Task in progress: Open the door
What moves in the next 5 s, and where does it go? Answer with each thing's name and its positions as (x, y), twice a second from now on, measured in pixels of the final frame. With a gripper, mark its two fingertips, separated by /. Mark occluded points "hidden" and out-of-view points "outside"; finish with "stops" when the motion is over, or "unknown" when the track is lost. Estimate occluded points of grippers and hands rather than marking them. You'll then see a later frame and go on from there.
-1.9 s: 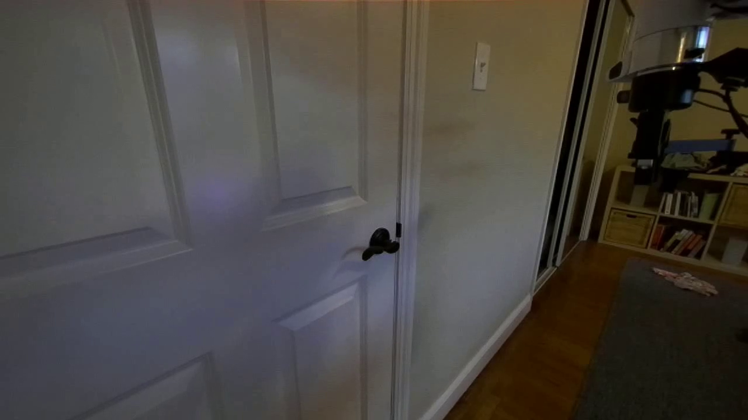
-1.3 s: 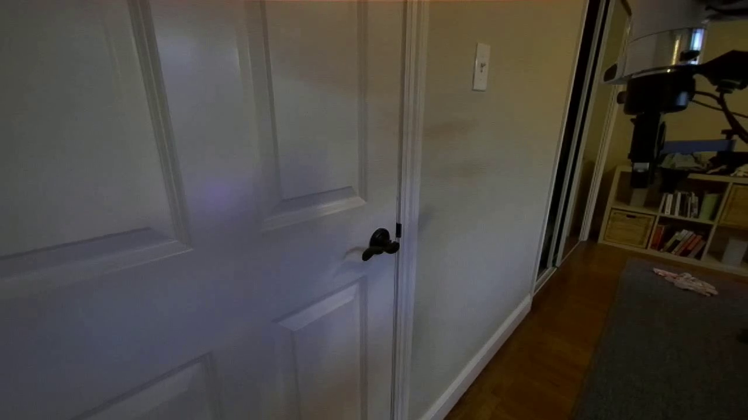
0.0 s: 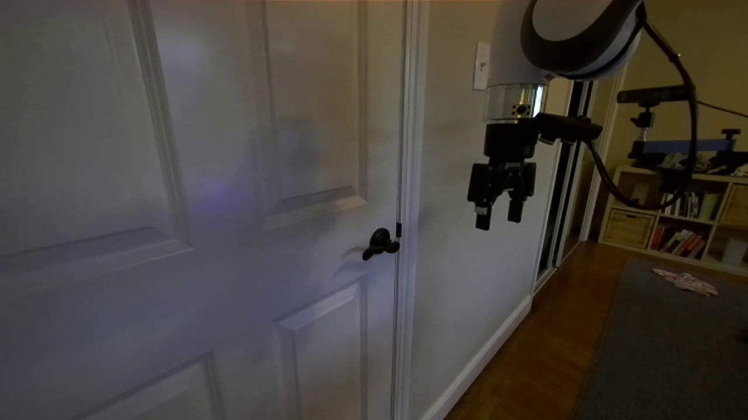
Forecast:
gripper: (511, 221)/(482, 228) (493, 238)/(460, 244) (453, 262)/(409, 259) (425, 265)/(383, 252) (425, 268)/(382, 254) (406, 276)/(370, 254) (387, 265)/(358, 236) (386, 272)/(367, 252) (376, 256)/(370, 249) (376, 260)/(369, 252) (374, 282)/(367, 275)

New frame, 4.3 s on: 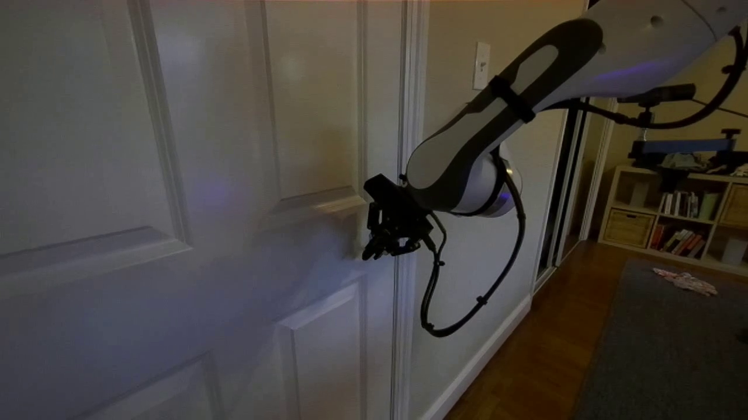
gripper: (376, 256)/(369, 249) (370, 272)/(363, 265) (376, 284)/(369, 277) (377, 285)/(370, 279) (376, 285)/(370, 280) (373, 283)/(370, 281) (378, 287)/(366, 277) (357, 277)/(328, 253) (380, 265)/(346, 240) (392, 259)/(362, 238) (378, 255)/(363, 244)

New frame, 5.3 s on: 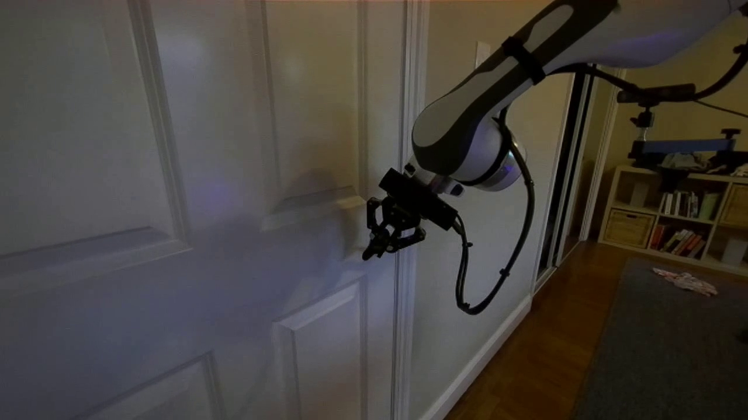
gripper: (378, 254)/(370, 249) (381, 259)/(357, 244) (371, 262)/(359, 255) (370, 263)/(361, 257) (369, 271)/(361, 266) (371, 274)/(362, 269) (372, 276)/(363, 272) (372, 277)/(364, 273) (372, 277)/(364, 273) (379, 281)/(364, 272) (398, 285)/(367, 265)

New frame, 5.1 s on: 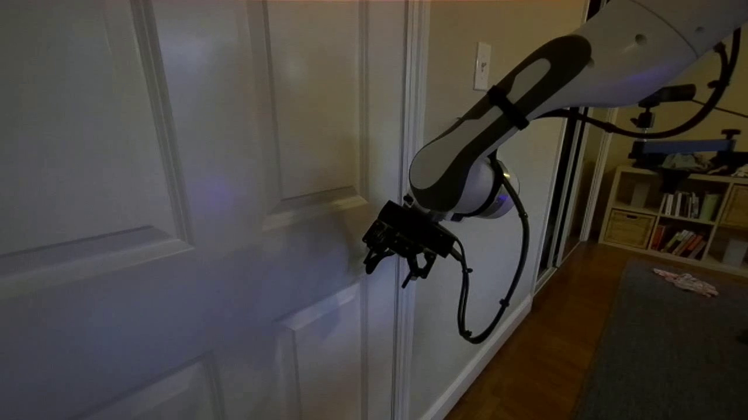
white panelled door with black lever handle: (201, 210) (201, 210) (201, 210) (208, 210) (214, 210) stops
gripper: (401, 285)/(368, 264) (402, 285)/(369, 263) (405, 282)/(376, 263) (403, 295)/(389, 287) (409, 300)/(405, 299) (423, 304)/(400, 295) (382, 301)/(336, 280) (404, 286)/(358, 267) (418, 274)/(376, 256) (429, 276)/(387, 260) (441, 274)/(400, 259)

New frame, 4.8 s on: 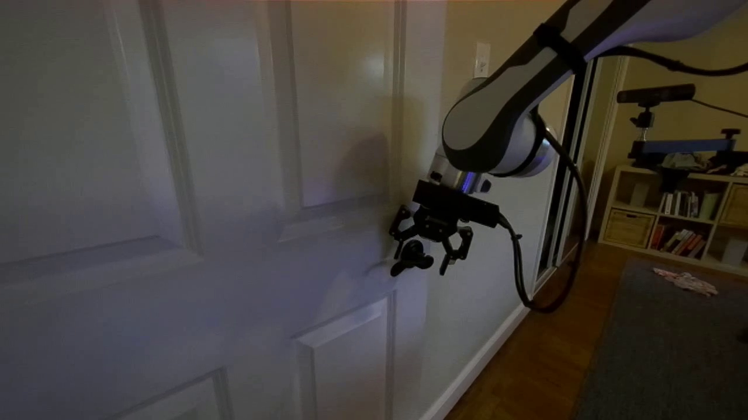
gripper: (438, 272)/(397, 258) (441, 280)/(400, 265) (445, 279)/(404, 265) (455, 276)/(411, 263) (475, 282)/(425, 270) (476, 278)/(425, 265) (449, 282)/(403, 268) (437, 278)/(392, 262) (446, 285)/(403, 269) (448, 290)/(404, 275) (460, 293)/(414, 279)

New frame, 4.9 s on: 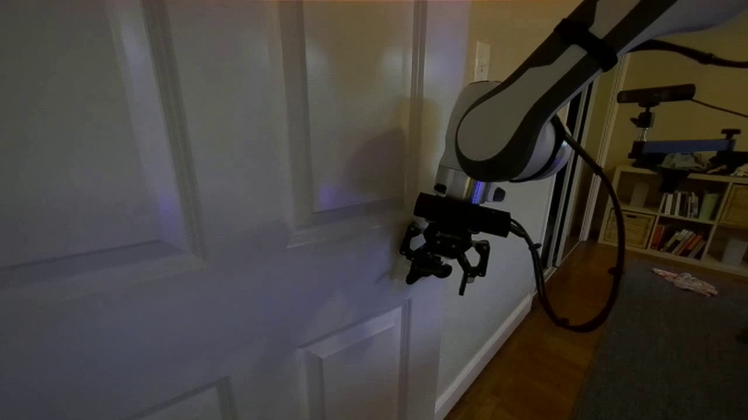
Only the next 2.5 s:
white panelled door with black lever handle: (228, 210) (241, 210) (250, 210) stops
gripper: (457, 292)/(411, 278) (483, 304)/(432, 291) (477, 308)/(424, 290) (440, 281)/(383, 253) (506, 263)/(443, 237) (622, 223)/(549, 204)

